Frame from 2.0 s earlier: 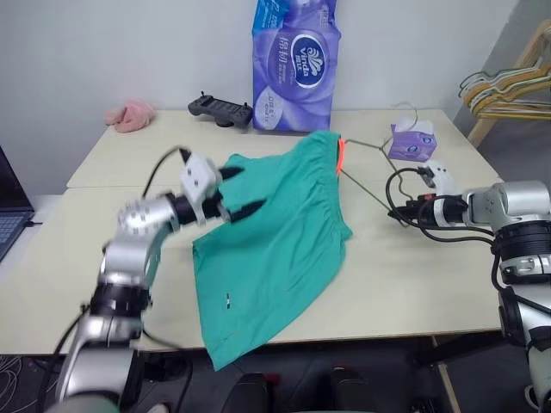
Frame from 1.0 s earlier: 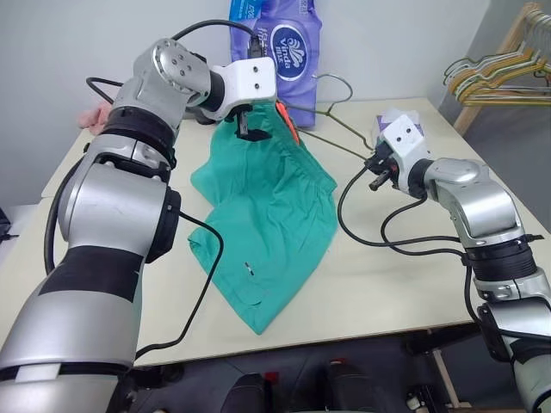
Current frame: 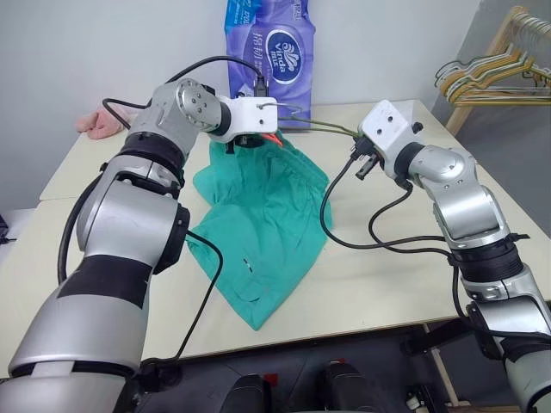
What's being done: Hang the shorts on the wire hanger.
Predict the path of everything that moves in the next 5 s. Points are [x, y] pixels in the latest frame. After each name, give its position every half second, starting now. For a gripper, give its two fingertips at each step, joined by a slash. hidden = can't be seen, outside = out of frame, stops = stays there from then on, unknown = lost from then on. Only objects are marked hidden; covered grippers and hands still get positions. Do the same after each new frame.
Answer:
green shorts: [258, 220] [260, 225] [256, 231] [252, 231] [253, 232] [255, 235] [258, 238] [266, 244] [269, 246] [269, 246] [273, 248]
green wire hanger: [295, 122] [287, 134] [271, 148] [248, 116] [239, 114] [234, 122] [232, 141] [243, 173] [252, 181] [257, 188] [261, 193]
left gripper: [269, 127]/[268, 142] [268, 142]/[268, 149] [253, 157]/[253, 162] [249, 162]/[249, 167] [246, 168]/[246, 173] [242, 176]/[242, 180] [236, 190]/[236, 195] [230, 209]/[230, 213] [232, 210]/[232, 214] [233, 208]/[233, 213] [235, 206]/[234, 210]
right gripper: [355, 135]/[353, 139] [340, 134]/[339, 137] [360, 127]/[333, 148] [345, 190]/[321, 202] [329, 203]/[315, 210] [316, 200]/[310, 205] [311, 196]/[311, 201] [327, 202]/[327, 206] [333, 208]/[333, 212] [332, 209]/[332, 214] [334, 218]/[334, 222]

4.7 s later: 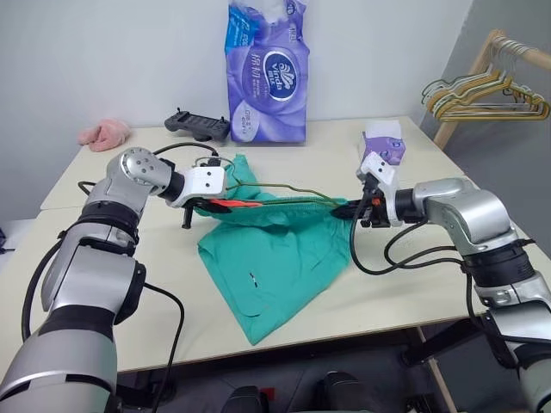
green shorts: [269, 246] [275, 250] [281, 252] [291, 254] [301, 256] [307, 256] [309, 255] [312, 250] stops
green wire hanger: [258, 192] [263, 194] [271, 195] [281, 198] [290, 203] [291, 205] [292, 201] [293, 199] [292, 200] [299, 196] [298, 205]
left gripper: [232, 207]/[232, 212] [237, 205]/[236, 209] [243, 202]/[243, 206] [251, 200]/[250, 205] [256, 200]/[255, 204] [257, 200]/[257, 204] [260, 195]/[259, 200] [262, 191]/[261, 195] [263, 192]/[262, 196] [269, 191]/[268, 195] [265, 197]/[264, 201]
right gripper: [331, 210]/[331, 214] [337, 223]/[337, 227] [346, 224]/[346, 228] [361, 224]/[361, 228] [373, 234]/[373, 238] [376, 240]/[376, 244] [378, 233]/[378, 238] [377, 228]/[377, 232] [374, 237]/[374, 241] [378, 236]/[378, 240] [379, 240]/[379, 244]

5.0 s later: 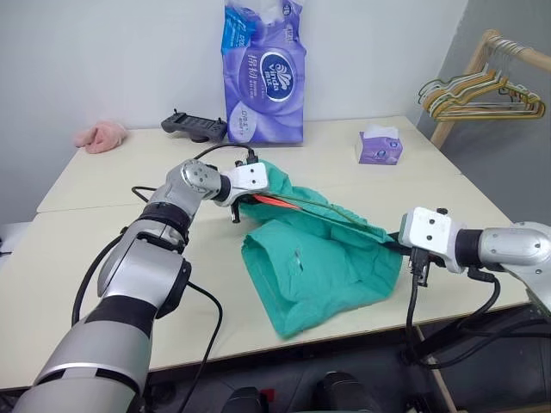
green shorts: [315, 250] [306, 244] [346, 239] [346, 236] stops
green wire hanger: [298, 205] [289, 194] [312, 184] [302, 185] [305, 188] [305, 191] [304, 192] [303, 195] [303, 195] [307, 199] [308, 201]
left gripper: [265, 197]/[264, 201] [268, 192]/[267, 196] [297, 187]/[297, 191] [282, 190]/[282, 194] [283, 188]/[283, 192] [282, 188]/[282, 192] [282, 188]/[282, 192] [281, 187]/[281, 192] [281, 187]/[281, 191] [288, 187]/[288, 191] [288, 190]/[288, 194]
right gripper: [379, 240]/[379, 244] [343, 206]/[343, 211] [346, 200]/[345, 204] [360, 206]/[358, 211] [362, 210]/[360, 219] [361, 211]/[358, 221] [361, 206]/[358, 213] [360, 204]/[359, 208] stops

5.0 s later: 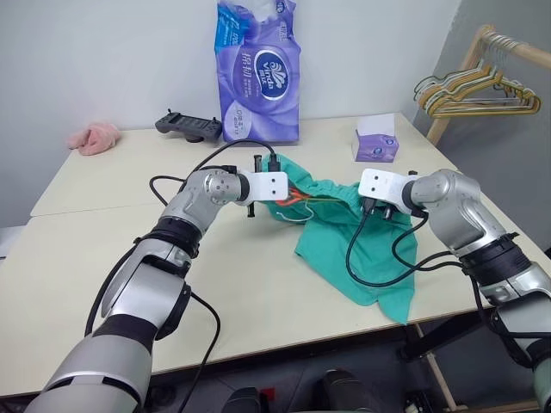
green shorts: [349, 234] [354, 221] [354, 216] [353, 216] [355, 216] [355, 216] [358, 216] [364, 215] [371, 215] [428, 221] [496, 231]
green wire hanger: [308, 201] [310, 193] [308, 189] [305, 188] [306, 187] [307, 184] [317, 182] [344, 176] [370, 170] hidden hidden
left gripper: [288, 190]/[288, 194] [289, 186]/[289, 190] [286, 184]/[286, 189] [283, 185]/[283, 190] [284, 187]/[284, 191] [285, 186]/[285, 191] [281, 178]/[283, 187] [273, 158]/[280, 180] [265, 138]/[278, 173] [316, 146]/[329, 186] [388, 144]/[408, 187]
right gripper: [361, 202]/[359, 206] [361, 182]/[360, 186] [358, 180]/[356, 184] [355, 185]/[353, 189] [355, 187]/[353, 192] [353, 190]/[351, 194] [362, 193]/[360, 197] [386, 193]/[384, 198] [409, 194]/[408, 198] outside outside

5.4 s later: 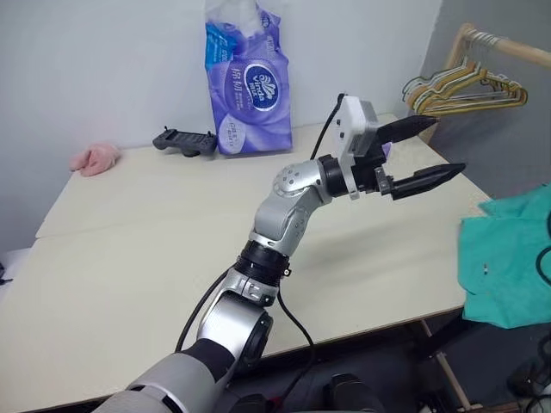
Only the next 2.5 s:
green shorts: [523, 255] [536, 298] [534, 297] [528, 305] [522, 319] [525, 288]
left gripper: [439, 120]/[467, 165] [434, 150]/[461, 191] [450, 145]/[479, 191] [452, 142]/[478, 188] [413, 140]/[445, 176] [284, 155]/[327, 162]

